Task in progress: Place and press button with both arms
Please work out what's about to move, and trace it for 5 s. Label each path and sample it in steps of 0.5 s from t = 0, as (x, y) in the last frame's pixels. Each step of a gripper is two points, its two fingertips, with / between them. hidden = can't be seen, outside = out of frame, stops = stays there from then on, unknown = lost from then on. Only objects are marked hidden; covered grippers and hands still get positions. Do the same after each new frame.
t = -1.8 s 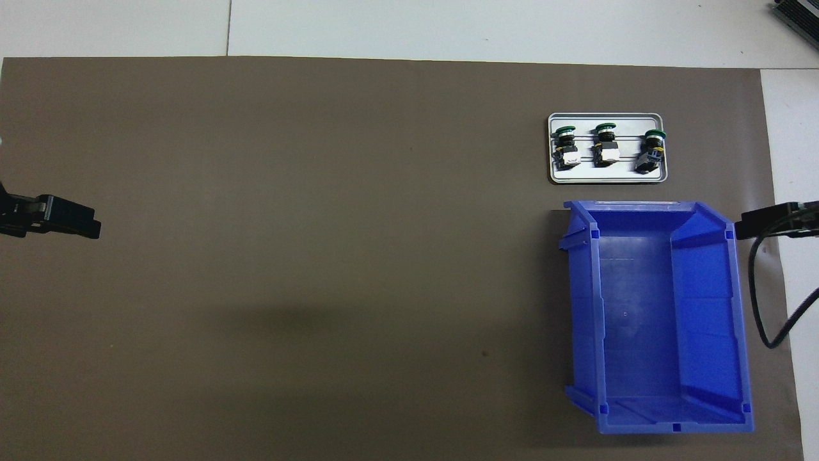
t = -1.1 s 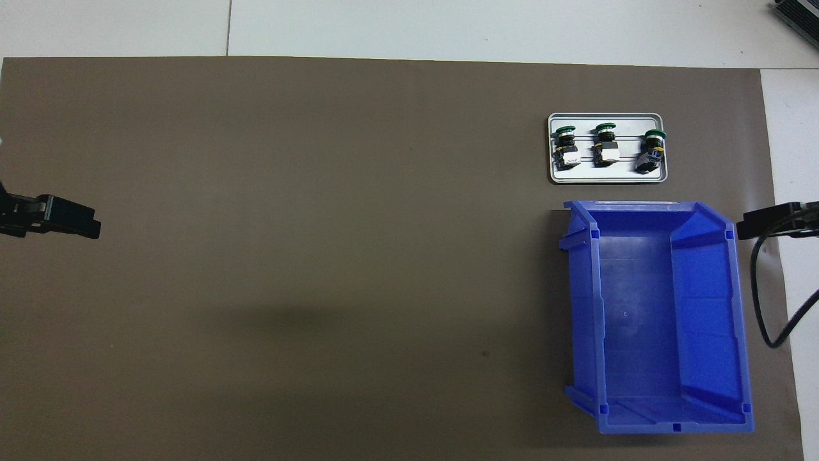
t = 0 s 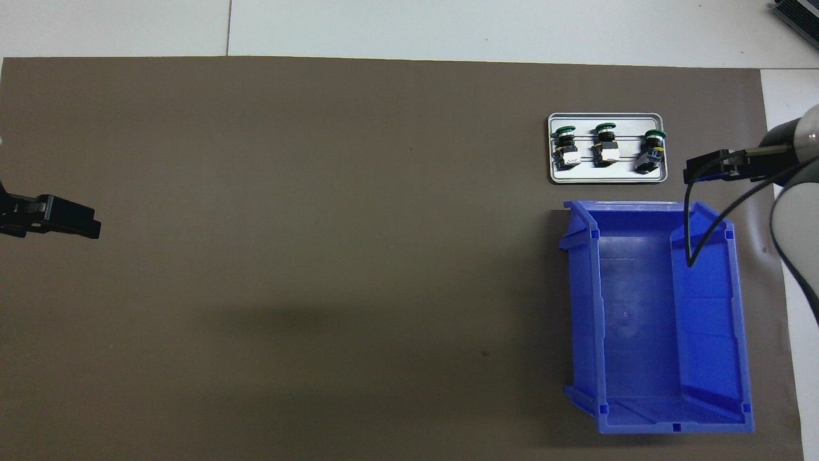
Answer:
green-capped push button: (605, 145) (605, 145) (605, 145) (605, 145) (604, 143) (597, 132) (589, 121) hidden hidden hidden hidden
robot's left gripper: (94, 230)/(26, 230) (94, 230)/(26, 230) (94, 230)/(26, 230) (94, 230)/(26, 230) (94, 230)/(26, 230) (94, 230)/(26, 230) (94, 230)/(26, 230) (94, 230)/(26, 230) (102, 231)/(33, 229) (115, 232)/(46, 228) (172, 230)/(105, 218)
robot's right gripper: (751, 172)/(688, 175) (656, 136)/(609, 137) (632, 137)/(589, 138) (626, 140)/(589, 141) (617, 146)/(595, 147) (632, 131)/(612, 128) (604, 126)/(588, 108) (482, 177)/(475, 155) (410, 232)/(403, 211) (392, 254)/(386, 235) (394, 261)/(390, 242)

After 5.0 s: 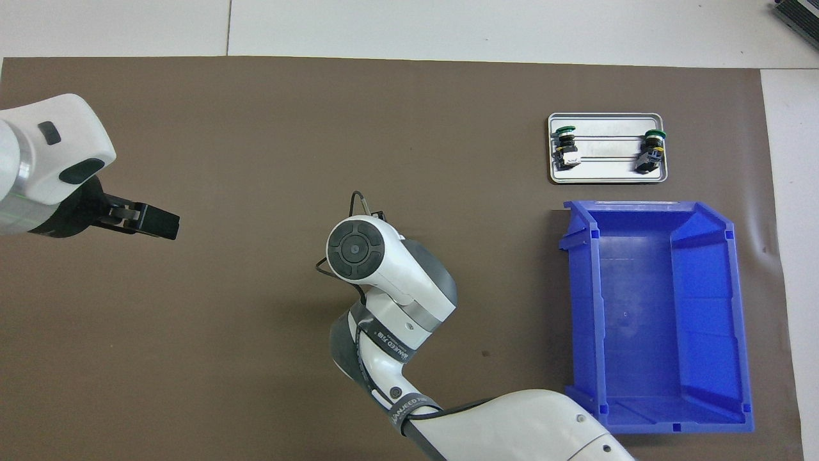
robot's left gripper: (174, 230)/(108, 218) (229, 220)/(167, 202) (322, 232)/(272, 201) (390, 239)/(356, 197) (416, 255)/(398, 211) (419, 265)/(407, 225) (417, 271)/(405, 231) (420, 272)/(409, 234) (419, 273)/(408, 238) (417, 265)/(410, 241) (416, 261)/(410, 243)
robot's right gripper: (395, 261)/(390, 241) (425, 240)/(410, 194) (546, 190)/(514, 147) (680, 180)/(630, 146) (759, 195)/(699, 172) outside/(760, 194) (809, 221)/(737, 208) (807, 227)/(735, 217) (778, 229)/(707, 223) (795, 230)/(723, 222) (795, 230)/(723, 222)

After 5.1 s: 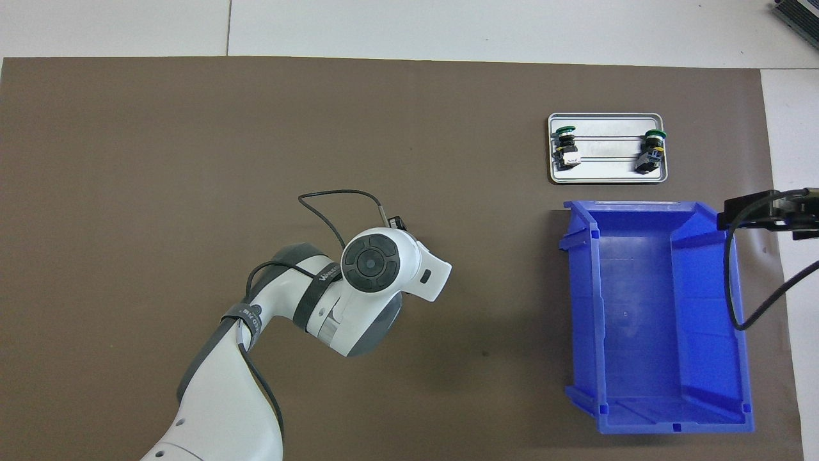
green-capped push button: hidden hidden hidden (362, 211) (315, 224) (284, 243) (276, 253) (284, 249) (299, 242) (315, 235) (344, 235)
robot's left gripper: (416, 261)/(410, 243) (405, 243)/(397, 226) (396, 218)/(386, 202) (374, 219)/(366, 202) (311, 236)/(306, 218) (288, 260)/(285, 243) (290, 264)/(286, 246) (293, 255)/(289, 237) (313, 249)/(309, 228) (332, 246)/(329, 224) (359, 243)/(355, 221)

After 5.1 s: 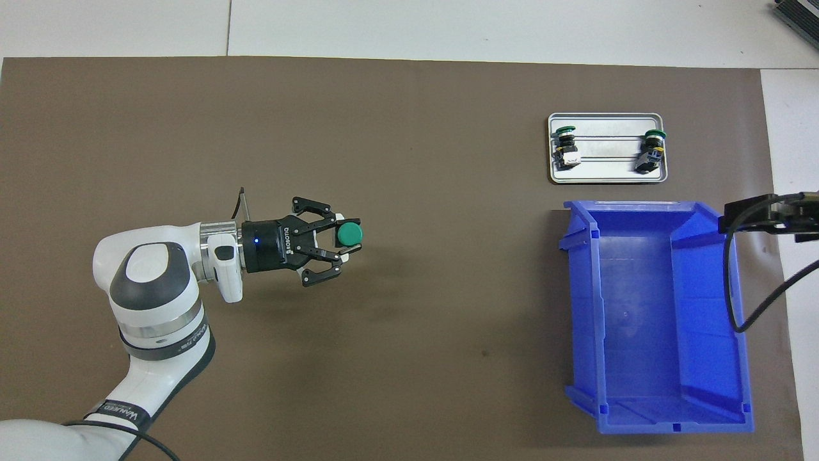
robot's left gripper: (362, 243)/(359, 221) (368, 246)/(365, 224) (368, 251)/(365, 230) (370, 252)/(366, 232) (369, 252)/(366, 232) (369, 252)/(365, 232) (368, 252)/(364, 232) (363, 256)/(357, 224) (360, 253)/(352, 214) (346, 228)/(339, 187) (309, 214)/(298, 173)

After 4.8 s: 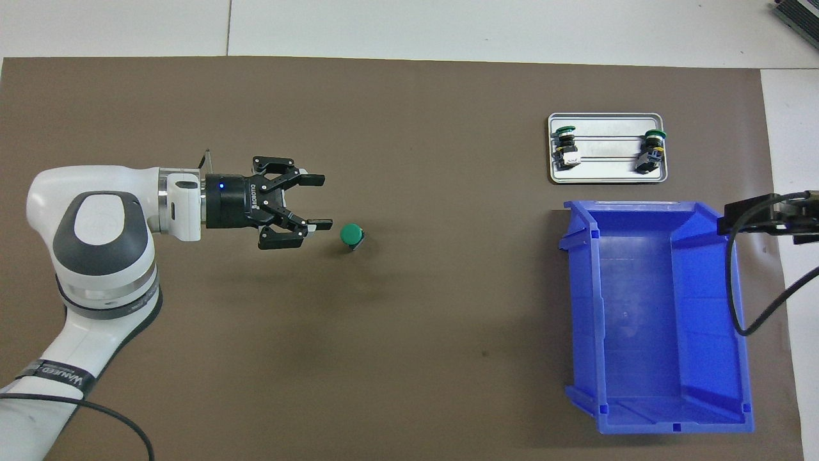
robot's left gripper: (327, 220)/(320, 179) (278, 216)/(253, 179) (249, 243)/(204, 213) (295, 252)/(246, 243) (320, 252)/(313, 251) (335, 238)/(334, 238) (345, 229)/(344, 229) (355, 233)/(355, 233) (347, 228)/(347, 227) (275, 201)/(273, 201) (153, 214)/(120, 217)
robot's right gripper: (796, 235)/(724, 227) (796, 235)/(724, 227) (796, 235)/(724, 227) (795, 235)/(723, 228) (795, 235)/(723, 228) (795, 235)/(723, 228) (794, 236)/(723, 229) (794, 237)/(722, 230) (794, 238)/(722, 230) (757, 232)/(687, 227) (595, 216)/(532, 206)

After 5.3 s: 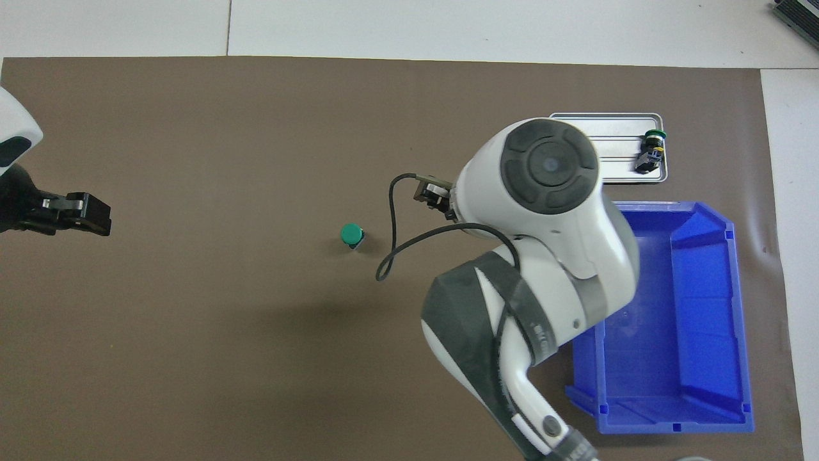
green-capped push button: (352, 236) hidden hidden hidden hidden hidden hidden hidden hidden (627, 219) hidden
robot's left gripper: (106, 228)/(56, 228) (101, 225)/(34, 226) (101, 226)/(37, 230) (88, 229)/(22, 232) (75, 230)/(0, 234) stops
robot's right gripper: (492, 225)/(438, 204) (410, 240)/(368, 212) (377, 248)/(337, 222) (377, 242)/(337, 217) (377, 244)/(340, 220) (373, 244)/(344, 227) (371, 232)/(356, 224) (436, 197)/(418, 189) (557, 185)/(536, 180) (647, 225)/(627, 223) (654, 250)/(636, 248)

